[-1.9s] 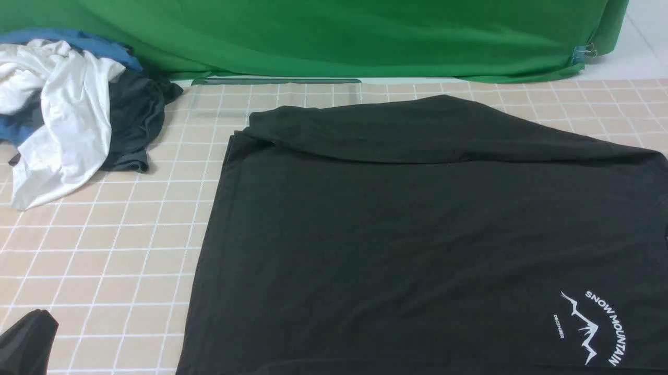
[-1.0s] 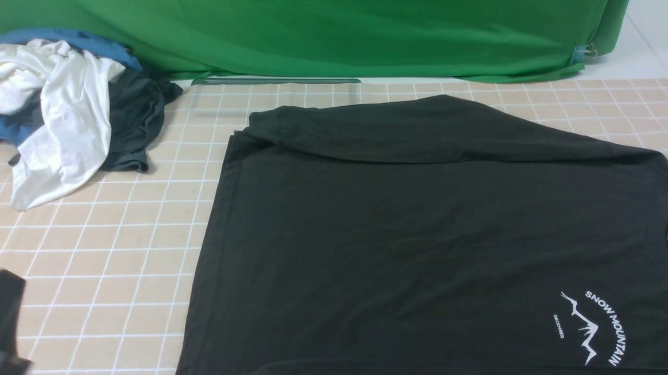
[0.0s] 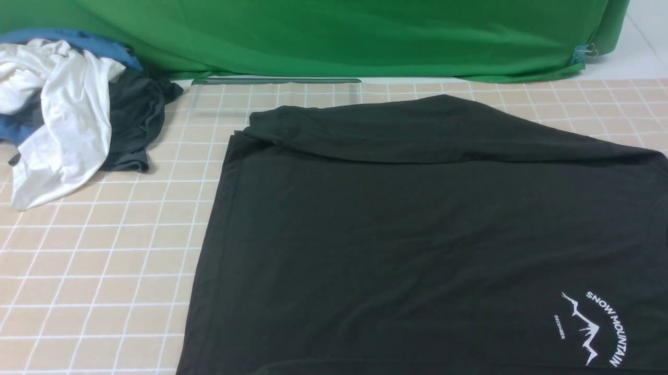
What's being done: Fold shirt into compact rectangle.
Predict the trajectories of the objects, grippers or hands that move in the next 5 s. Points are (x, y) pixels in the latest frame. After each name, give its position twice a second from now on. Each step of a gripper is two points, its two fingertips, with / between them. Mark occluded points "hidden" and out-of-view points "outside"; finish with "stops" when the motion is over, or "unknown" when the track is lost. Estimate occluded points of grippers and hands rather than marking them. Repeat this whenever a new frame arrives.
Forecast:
robot's left gripper: outside (92, 238)/(94, 237) (219, 343)/(220, 343) outside outside outside (258, 320)/(263, 320) (221, 178)/(226, 178) (227, 167)/(232, 167) (223, 189)/(254, 187) outside
robot's right gripper: outside outside outside outside (667, 290)/outside (665, 290)/outside (665, 287)/outside (665, 276)/outside (665, 276)/outside outside outside

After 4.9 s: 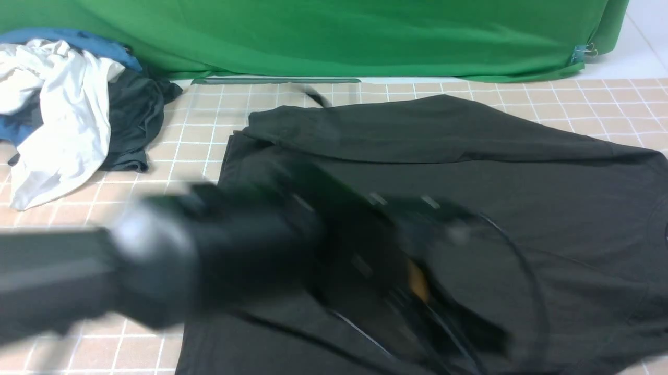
robot's left gripper: (441, 350)/(445, 351) outside outside outside outside outside outside outside outside outside outside
robot's right gripper: outside outside outside outside outside outside outside outside outside outside (661, 260)/outside

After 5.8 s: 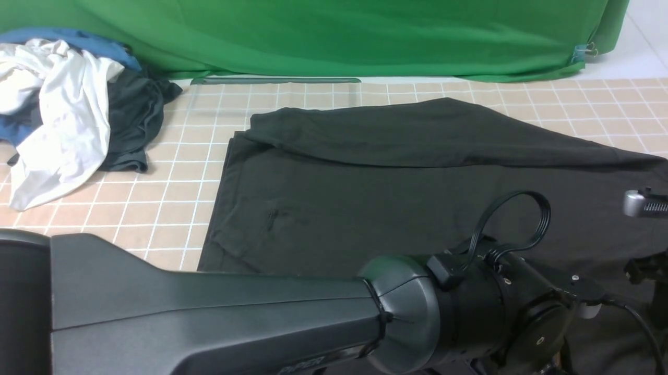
robot's left gripper: outside outside (514, 369)/(515, 370) (324, 177)/(325, 177) (234, 133)/(245, 128) (244, 142)/(270, 130) (245, 139)/(269, 129) (251, 108)/(253, 107) (236, 97)/(238, 97) (215, 172)/(217, 171) (224, 223)/(227, 222)
robot's right gripper: (659, 320)/(665, 320) outside outside (636, 216)/(640, 216) (622, 210)/(626, 210) (622, 210)/(626, 209) (622, 210)/(626, 209) (622, 210)/(626, 209) (644, 195)/(648, 194) (652, 191)/(658, 190) (652, 191)/(659, 189)

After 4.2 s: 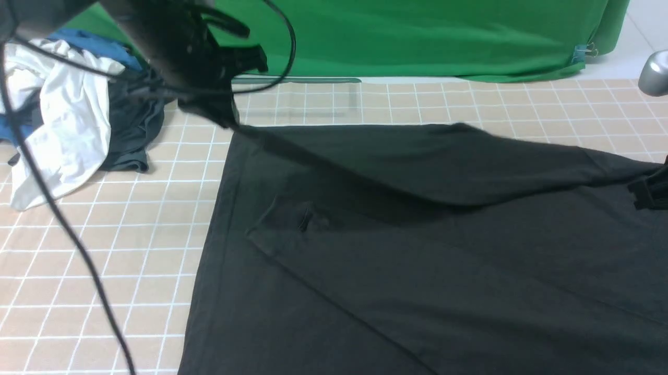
robot's left gripper: (228, 121)/(230, 121) (211, 202)/(214, 201) (220, 227)/(235, 222) (248, 227)/(261, 225) (284, 241)/(285, 241) (283, 242)/(284, 242) (283, 239)/(285, 239) (286, 233)/(288, 233) (287, 233)/(288, 233) (285, 231)/(286, 231) (276, 236)/(277, 236)
robot's right gripper: (652, 191)/(657, 190) (652, 191)/(659, 189) (650, 187)/(659, 185) outside (602, 187)/(630, 195) (588, 175)/(616, 184) (604, 164)/(607, 164) (515, 112)/(541, 109) (482, 153)/(505, 147) (492, 124)/(494, 123) (492, 109)/(512, 104)

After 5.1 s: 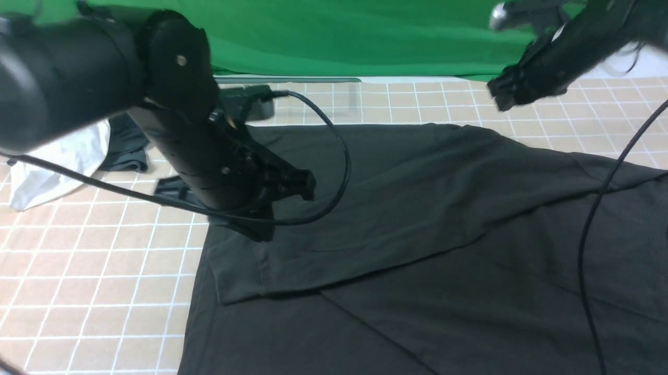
black long-sleeve shirt: (432, 260) (432, 260) (432, 260) (432, 260) (420, 264) (418, 265) (416, 266) (419, 265) (419, 234) (415, 215) (413, 211)
robot's left gripper: (266, 232)/(268, 232) outside outside outside outside outside outside outside (143, 252)/(146, 251) (185, 159)/(187, 158) (199, 143)/(202, 143)
robot's right gripper: (498, 102)/(517, 98) (582, 83)/(586, 82) (595, 200)/(598, 199) (594, 204)/(597, 203) (661, 298)/outside outside outside outside (651, 245)/(658, 244) (597, 156)/(603, 156) (535, 141)/(567, 132)

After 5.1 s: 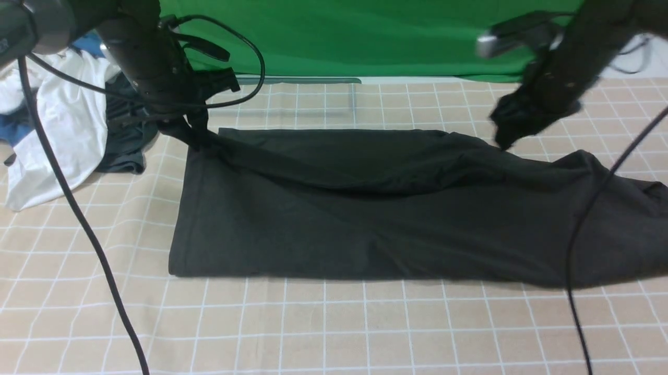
black long-sleeve shirt: (413, 210) (413, 210) (406, 195) (405, 181) (412, 185) stops
robot's left gripper: (199, 143)/(202, 142) (199, 146)/(201, 145) (191, 117)/(193, 116) (192, 109)/(194, 108) (191, 104)/(212, 94) (245, 153)/(246, 153) (271, 225)/(272, 225) (271, 224)/(272, 224) (270, 226)/(271, 226) (270, 224)/(270, 224) (253, 176)/(254, 176)
robot's right gripper: (498, 143)/(527, 130) (460, 177)/(477, 166) (464, 120)/(467, 118) (455, 116)/(458, 114) (445, 109)/(461, 102) (587, 77)/(589, 77) (654, 164)/outside (620, 177)/(642, 179) (641, 154)/(644, 154) (645, 148)/(667, 147) (658, 184)/outside

